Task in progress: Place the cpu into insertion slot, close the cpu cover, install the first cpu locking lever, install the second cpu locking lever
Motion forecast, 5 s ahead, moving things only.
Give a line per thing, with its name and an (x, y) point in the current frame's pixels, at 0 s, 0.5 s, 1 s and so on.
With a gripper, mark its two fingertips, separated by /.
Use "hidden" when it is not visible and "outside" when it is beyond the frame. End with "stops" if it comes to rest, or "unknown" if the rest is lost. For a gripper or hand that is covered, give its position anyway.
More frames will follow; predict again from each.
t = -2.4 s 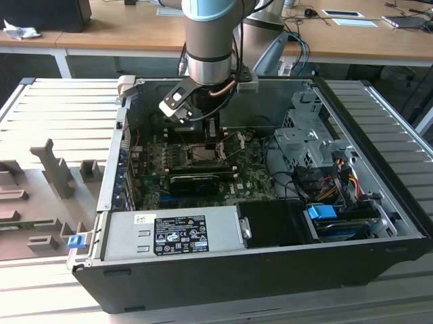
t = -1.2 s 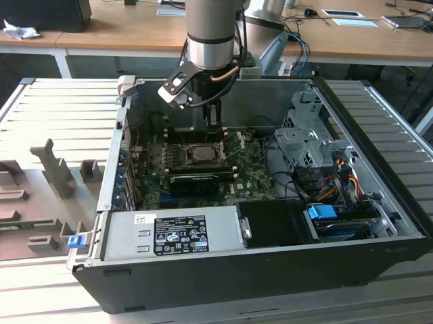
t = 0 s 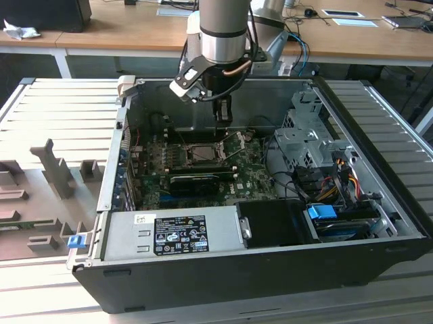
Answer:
gripper: (222, 139)/(222, 139) (230, 139)/(230, 138) (233, 138)/(233, 138) (234, 138)/(234, 138) (235, 138)/(235, 138) (237, 138)/(237, 138) (239, 138)/(239, 138) (246, 138)/(246, 138) (251, 139)/(251, 139) (254, 142)/(254, 142) (252, 143)/(252, 143)

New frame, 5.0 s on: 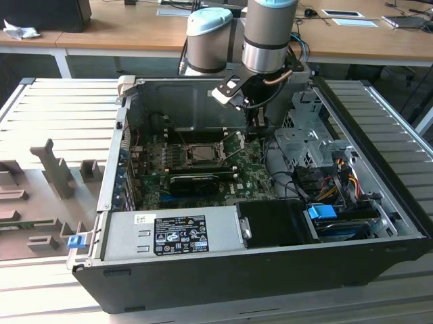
metal CPU socket cover: (232, 145) (231, 144) (230, 143) (229, 143) (227, 142) (225, 142) (223, 142) (221, 141) (218, 141) (215, 142) (212, 144)
gripper: (252, 143)/(252, 143) (248, 143)/(248, 143) (245, 143)/(245, 143) (243, 143)/(243, 143) (241, 143)/(241, 143) (237, 143)/(237, 143) (233, 143)/(233, 143) (228, 144)/(228, 144) (223, 144)/(223, 144) (218, 145)/(218, 145) (212, 150)/(212, 150)

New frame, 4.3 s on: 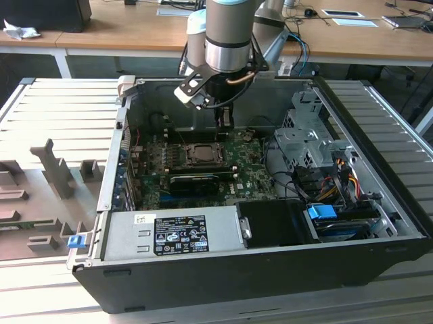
metal CPU socket cover: (216, 142) (213, 143) (210, 144) (208, 146) (207, 147) (205, 149) (205, 150) stops
gripper: (220, 144)/(220, 144) (214, 149)/(214, 149) (211, 150)/(211, 150) (208, 151)/(208, 151) (206, 151)/(206, 151) (203, 153)/(203, 153) (200, 156)/(200, 156) (198, 159)/(198, 158) (198, 155)/(198, 155) (203, 155)/(203, 155) (207, 155)/(207, 155)

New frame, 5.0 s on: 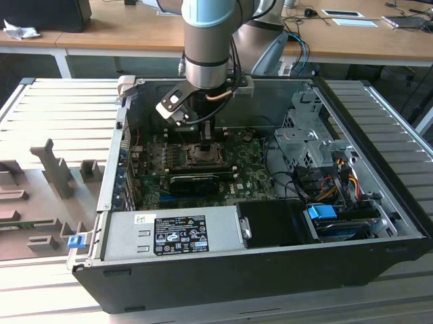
gripper: (207, 155)/(207, 155) (208, 155)/(208, 155) (208, 153)/(208, 153) (208, 152)/(208, 152) (208, 150)/(208, 150) (209, 146)/(209, 145) (209, 139)/(209, 139) (209, 135)/(209, 135) stops

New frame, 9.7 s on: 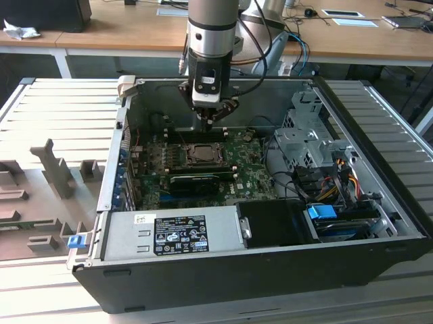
gripper: (206, 135)/(206, 135) (206, 135)/(206, 135) (206, 135)/(206, 135) (206, 135)/(205, 135) (205, 135)/(205, 135) (205, 135)/(205, 135) (206, 136)/(205, 136) (205, 136)/(205, 136) (205, 134)/(205, 134) (195, 134)/(195, 135) (185, 135)/(185, 135)

